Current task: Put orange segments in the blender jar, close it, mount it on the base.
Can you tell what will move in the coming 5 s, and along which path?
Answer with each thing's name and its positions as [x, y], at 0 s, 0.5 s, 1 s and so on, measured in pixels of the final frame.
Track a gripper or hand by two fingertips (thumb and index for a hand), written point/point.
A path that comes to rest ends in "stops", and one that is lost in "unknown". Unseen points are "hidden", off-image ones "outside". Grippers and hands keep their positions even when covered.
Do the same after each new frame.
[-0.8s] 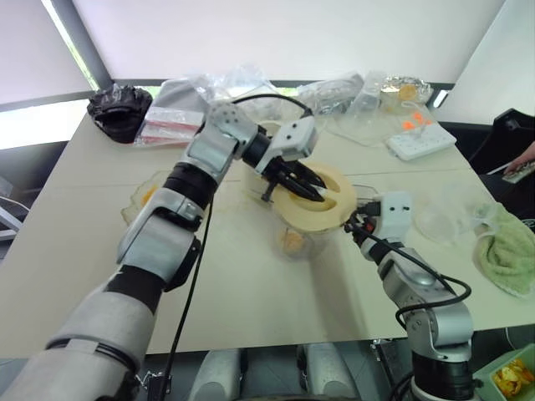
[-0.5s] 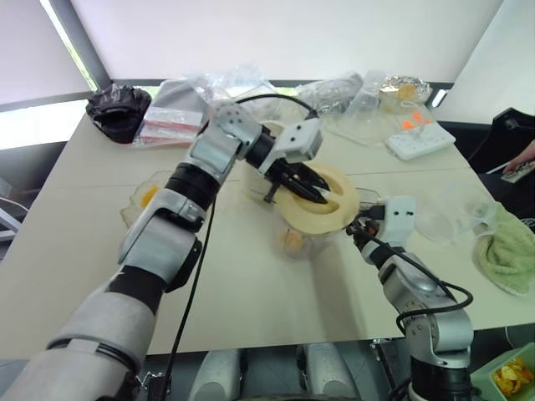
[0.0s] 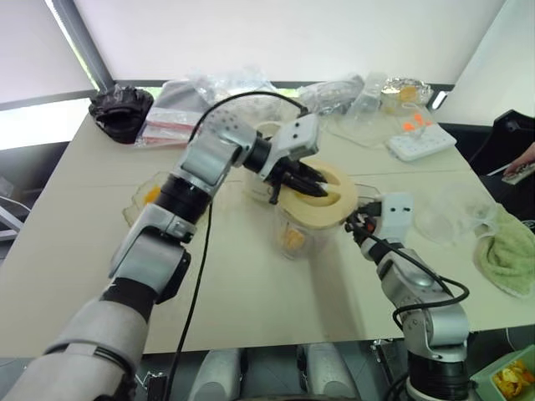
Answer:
clear blender jar: [313, 216] [310, 216] [315, 201] [320, 187] [333, 157] [311, 38] [267, 57] [267, 82] [267, 92] [263, 96] [258, 98]
beige blender lid: [317, 195] [313, 191] [318, 176] [323, 161] [341, 126] hidden [269, 3] [268, 26] [265, 43] [261, 49] [255, 50]
orange segments: [293, 239] [291, 238] [296, 227] [302, 215] [313, 190] [292, 81] [252, 102] [253, 122] [256, 130] [254, 133] [250, 134]
left gripper: [328, 195]/[327, 182] [327, 189]/[322, 177] [291, 172]/[279, 158] [255, 155]/[235, 140] [227, 157]/[203, 140] [232, 197]/[205, 183] [225, 200]/[197, 188] [225, 197]/[197, 185] [224, 197]/[195, 184] [226, 197]/[198, 183] [230, 196]/[201, 181]
right gripper: [344, 217]/[355, 206] [342, 212]/[352, 201] [350, 197]/[361, 185] [358, 181]/[369, 169] [379, 149]/[393, 134] [355, 8]/[368, 0] [303, 39]/[318, 30] [301, 66]/[313, 57] [300, 78]/[311, 69] [297, 97]/[313, 87] [290, 122]/[316, 109]
human hand: [504, 174]/[515, 174] [500, 174]/[511, 175] [502, 172]/[513, 172] [503, 170]/[514, 170] [507, 171]/[517, 171] outside [502, 162]/[512, 163] [499, 161]/[510, 162] [500, 162]/[510, 163] [497, 163]/[509, 164] [495, 162]/[507, 163]

